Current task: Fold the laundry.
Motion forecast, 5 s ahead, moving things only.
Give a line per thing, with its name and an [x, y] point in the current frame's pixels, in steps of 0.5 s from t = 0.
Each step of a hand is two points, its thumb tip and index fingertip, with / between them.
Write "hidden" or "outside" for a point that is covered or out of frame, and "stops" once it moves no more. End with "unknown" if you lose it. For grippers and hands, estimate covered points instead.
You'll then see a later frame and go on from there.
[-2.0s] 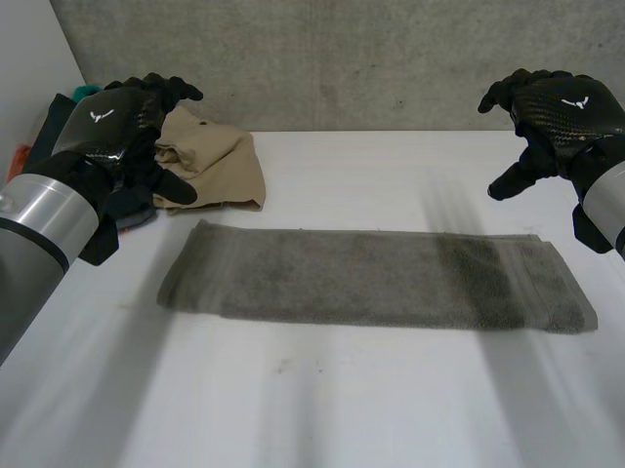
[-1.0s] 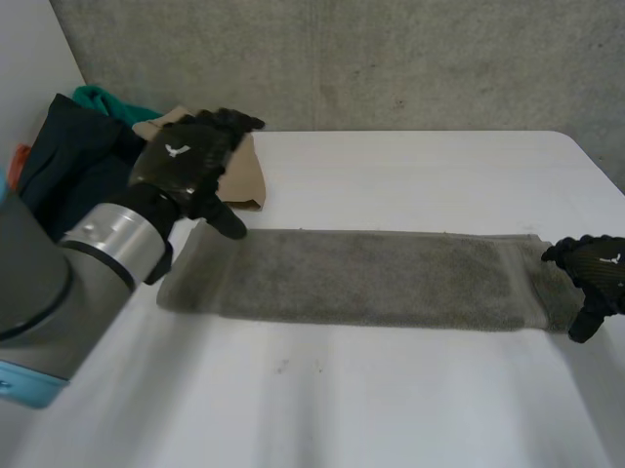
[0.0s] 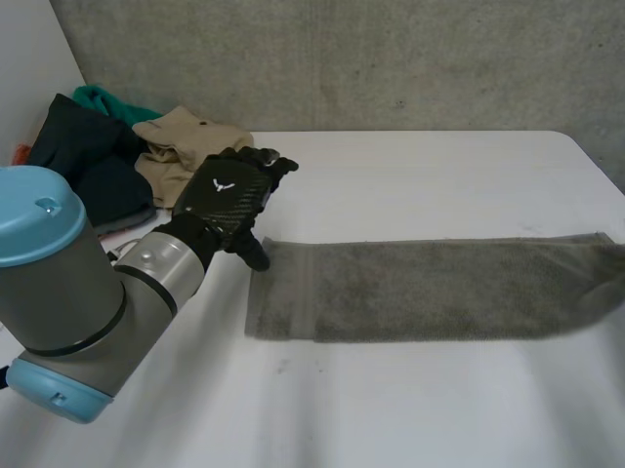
gray towel: [439, 290] [392, 289] [345, 288] [325, 288] [309, 288] [306, 289] [303, 290] [314, 285] [383, 256] [423, 239] [421, 240]
left robot hand: [265, 266]/[296, 167] [263, 261]/[290, 166] [261, 255]/[283, 165] [236, 242]/[253, 149] [223, 234]/[238, 139] [252, 246]/[283, 153] [281, 258]/[327, 167] [305, 266]/[362, 175] [305, 256]/[358, 164] [307, 251]/[356, 159] [310, 256]/[357, 167]
right robot hand: outside outside [423, 316]/[387, 244] [360, 299]/[329, 214] [312, 289]/[285, 196] [319, 311]/[296, 222] [326, 333]/[308, 247] [351, 334]/[337, 258] [444, 256]/[437, 214] [502, 214]/[500, 176] [496, 230]/[481, 174]

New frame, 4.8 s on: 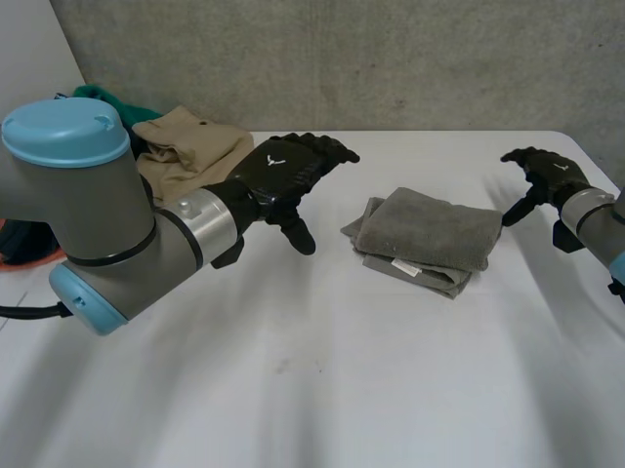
gray towel: [423, 240] [419, 240] [481, 208] [525, 205] [570, 202] [579, 202] stops
dark navy shorts: [80, 180] [80, 180] [80, 180] [80, 180] [80, 180] [80, 180] [81, 180] [83, 176] [207, 164] [337, 269] [337, 191]
left robot hand: [310, 251]/[356, 160] [311, 265]/[357, 176] [311, 261]/[359, 172] [320, 251]/[369, 157] [328, 240]/[378, 141] [217, 193]/[254, 114] [105, 154]/[125, 99] [102, 180]/[112, 145] [219, 133]/[239, 90] [325, 215]/[373, 150] [280, 170]/[312, 111]
right robot hand: [505, 222]/[503, 159] [483, 242]/[449, 196] [527, 207]/[522, 180] outside outside outside [425, 331]/[370, 255] [433, 354]/[380, 277] [455, 329]/[413, 247] [500, 283]/[479, 197] [468, 182]/[452, 120]

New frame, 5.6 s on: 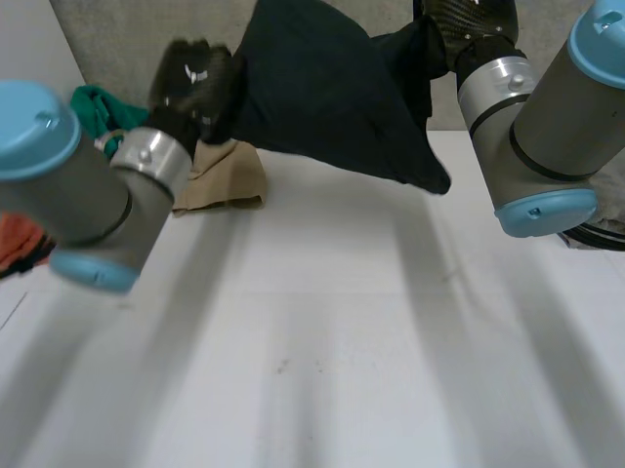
dark navy shorts: [337, 97] [363, 249] [342, 261] [387, 217] [393, 219] [380, 258] [366, 266] [327, 73] [307, 192] [309, 252] [310, 256]
left robot hand: [227, 115]/[239, 63] [219, 198]/[245, 102] [256, 262]/[286, 195] [222, 106]/[235, 61] [249, 160]/[270, 101] [287, 253]/[311, 213] [251, 219]/[263, 192] [200, 59]/[203, 37] [225, 250]/[234, 223] [216, 255]/[234, 196] [239, 275]/[266, 239]
right robot hand: [431, 60]/[418, 27] [411, 124]/[394, 97] [410, 112]/[380, 81] [458, 53]/[438, 23] [404, 95]/[381, 70] [406, 155]/[378, 128] [446, 187]/[428, 163] [458, 39]/[446, 34] [421, 218]/[403, 200] [442, 270]/[421, 188] [448, 325]/[433, 250]

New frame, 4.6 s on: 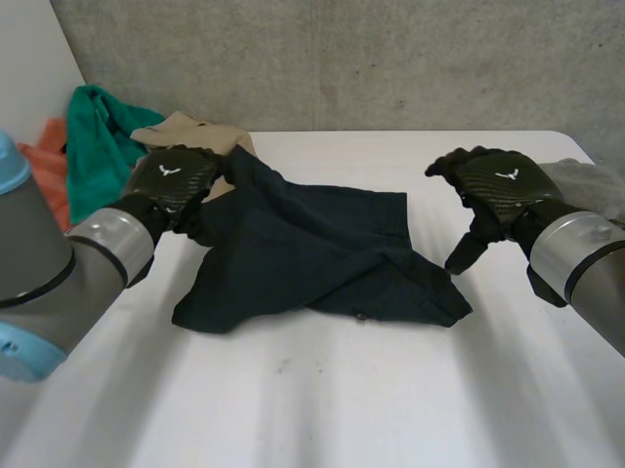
dark navy shorts: [310, 256] [310, 253] [309, 244] [303, 272] [297, 300] [298, 304] [308, 298] [330, 147] [338, 167] [342, 225] [343, 240]
left robot hand: [212, 242]/[231, 175] [240, 268]/[263, 234] [241, 247]/[254, 220] [238, 280]/[253, 250] [234, 313]/[253, 281] [227, 314]/[246, 282] [200, 251]/[213, 227] [193, 63]/[200, 43] [214, 151]/[222, 127] [237, 279]/[246, 251] [232, 289]/[243, 263]
right robot hand: [450, 269]/[428, 173] [447, 316]/[433, 251] [442, 284]/[434, 260] [439, 296]/[428, 271] [437, 309]/[423, 282] [446, 303]/[428, 274] [497, 247]/[471, 211] [488, 64]/[472, 40] [459, 152]/[446, 128] [435, 283]/[421, 257] [443, 301]/[428, 273]

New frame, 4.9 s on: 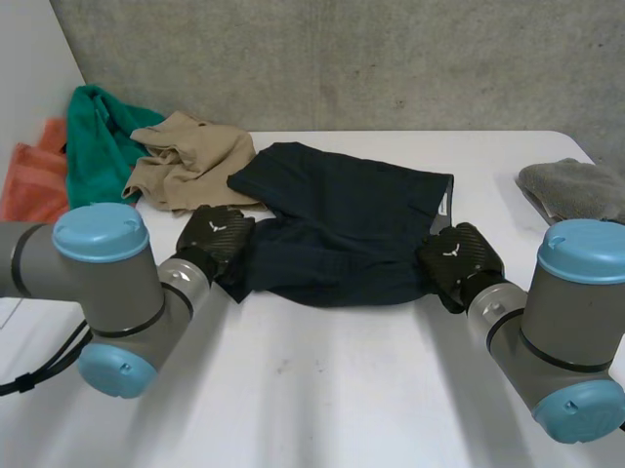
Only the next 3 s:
dark navy shorts: [342, 226] [347, 295] [352, 277] [349, 271] [347, 271] [360, 275] [413, 291]
left robot hand: [241, 265]/[251, 240] [193, 382]/[209, 355] [249, 239]/[259, 211] [287, 186]/[306, 131] [282, 192]/[309, 112] [272, 213]/[295, 150] [258, 233]/[281, 138]
right robot hand: [435, 288]/[420, 261] [475, 352]/[460, 322] [482, 286]/[469, 261] [496, 242]/[485, 205] [494, 300]/[469, 228] [493, 322]/[473, 280] [530, 327]/[511, 270]

